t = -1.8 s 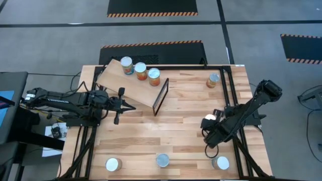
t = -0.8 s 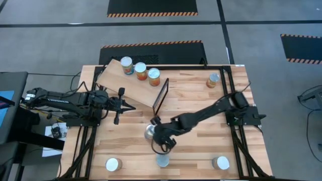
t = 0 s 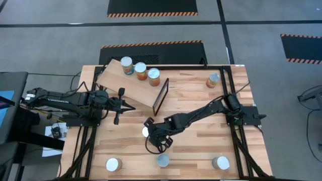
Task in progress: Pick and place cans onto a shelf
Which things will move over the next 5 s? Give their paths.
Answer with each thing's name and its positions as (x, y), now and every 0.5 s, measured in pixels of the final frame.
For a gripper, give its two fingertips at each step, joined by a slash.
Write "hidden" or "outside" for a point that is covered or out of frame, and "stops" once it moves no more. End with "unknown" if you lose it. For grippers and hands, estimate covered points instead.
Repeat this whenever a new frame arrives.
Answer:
pale-labelled can: (148, 133) (148, 133) (148, 133) (148, 133) hidden hidden hidden (142, 126) (128, 110) (120, 94) (115, 77)
robot's left gripper: (136, 109)/(136, 109) (134, 118)/(134, 118) (142, 128)/(142, 129) (152, 132)/(151, 135) (151, 131)/(151, 135) (151, 132)/(151, 135) (150, 132)/(150, 135) (143, 130)/(143, 130) (122, 113)/(122, 113) (108, 90)/(108, 90) (111, 82)/(111, 82)
robot's right gripper: (152, 138)/(150, 135) (163, 137)/(163, 136) (177, 132)/(177, 131) (181, 132)/(181, 131) stops

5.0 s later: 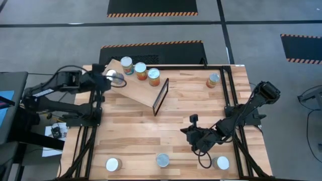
pale-labelled can: (115, 77) (114, 73) (115, 68) (115, 67) (115, 67) (115, 67) (115, 66) (115, 66) (116, 64) stops
robot's left gripper: (111, 82)/(111, 82) (111, 76)/(111, 76) (114, 72)/(114, 72) (112, 70)/(112, 70) (113, 68)/(113, 68) (111, 64)/(112, 67) (113, 81)/(113, 81) (114, 74)/(114, 74) (114, 70)/(114, 70) stops
robot's right gripper: (181, 131)/(181, 130) (181, 131)/(181, 130) (181, 131)/(181, 130) (181, 131)/(181, 130) (181, 131)/(181, 130) (181, 131)/(181, 130) (181, 131)/(181, 130) (181, 131)/(181, 130) (181, 131)/(181, 130) (181, 131)/(181, 130) (183, 122)/(183, 122)

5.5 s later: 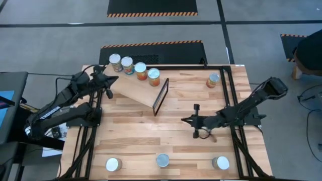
blue-labelled can: (220, 163) (220, 163) (220, 163) (220, 163) hidden (220, 163) hidden hidden hidden hidden (213, 152)
robot's left gripper: (119, 77)/(119, 77) (128, 89)/(128, 89) (128, 90)/(128, 90) (128, 91)/(128, 91) (129, 91)/(129, 91) (129, 92)/(129, 92) stops
robot's right gripper: (181, 120)/(181, 120) (183, 125)/(183, 125) (173, 152)/(172, 149) (180, 161)/(177, 155) (212, 158)/(213, 154) (218, 167)/(220, 160) (217, 170)/(220, 164) (214, 164)/(217, 158) (212, 160)/(214, 157) (212, 159)/(214, 156) (212, 156)/(212, 156)

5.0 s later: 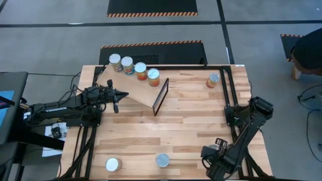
blue-labelled can: (213, 152) (196, 147) (178, 141) (164, 136) (163, 133) (160, 132) (154, 131) (147, 130) (147, 130) (147, 130) (143, 127)
robot's left gripper: (129, 94)/(129, 94) (128, 94)/(128, 94) (128, 94)/(128, 94) (128, 94)/(128, 94) (128, 94)/(128, 94) (129, 100)/(129, 100) (129, 110)/(129, 110) (131, 115)/(131, 115) (143, 124)/(143, 124) (150, 132)/(150, 134) (150, 130)/(150, 133)
robot's right gripper: (212, 156)/(212, 156) (200, 149)/(200, 149) (181, 140)/(181, 140) (163, 133)/(163, 133) (162, 137)/(162, 137) (174, 134)/(174, 134) (159, 135)/(159, 134) (150, 131)/(150, 131) (162, 137)/(162, 137) (176, 129)/(176, 129) (176, 129)/(176, 129)

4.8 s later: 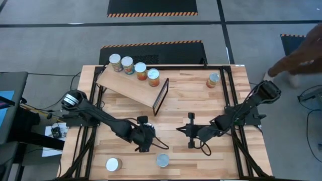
blue-labelled can: (147, 130) (138, 122) (127, 104) (122, 91) (122, 84) (122, 79) (122, 78) stops
robot's left gripper: (151, 131)/(151, 135) (140, 126)/(140, 126) (122, 108)/(122, 108) (115, 89)/(115, 89) (117, 84)/(117, 84) (119, 80)/(118, 81) (119, 77)/(119, 79) (120, 77)/(120, 79) (121, 78)/(120, 80) (119, 76)/(119, 78) (116, 73)/(116, 75)

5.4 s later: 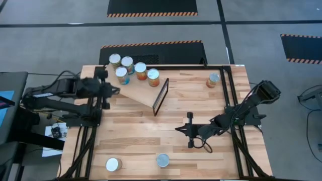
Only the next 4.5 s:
orange-labelled can: (213, 80) (213, 80) (213, 80) (213, 80) hidden hidden hidden hidden (169, 127) (151, 130)
robot's left gripper: (120, 89)/(120, 89) (135, 115)/(135, 115) (137, 122)/(137, 123) (138, 120)/(138, 120) (138, 120)/(138, 120) (138, 120)/(138, 120) (137, 119)/(137, 120) (136, 116)/(136, 116) stops
robot's right gripper: (175, 129)/(175, 129) (180, 129)/(180, 128) (182, 121)/(182, 121) (199, 96)/(200, 94) (208, 85)/(213, 82) (210, 83)/(214, 80) (211, 83)/(211, 83) (199, 99)/(199, 99) (169, 130)/(169, 130) (149, 133)/(149, 133)

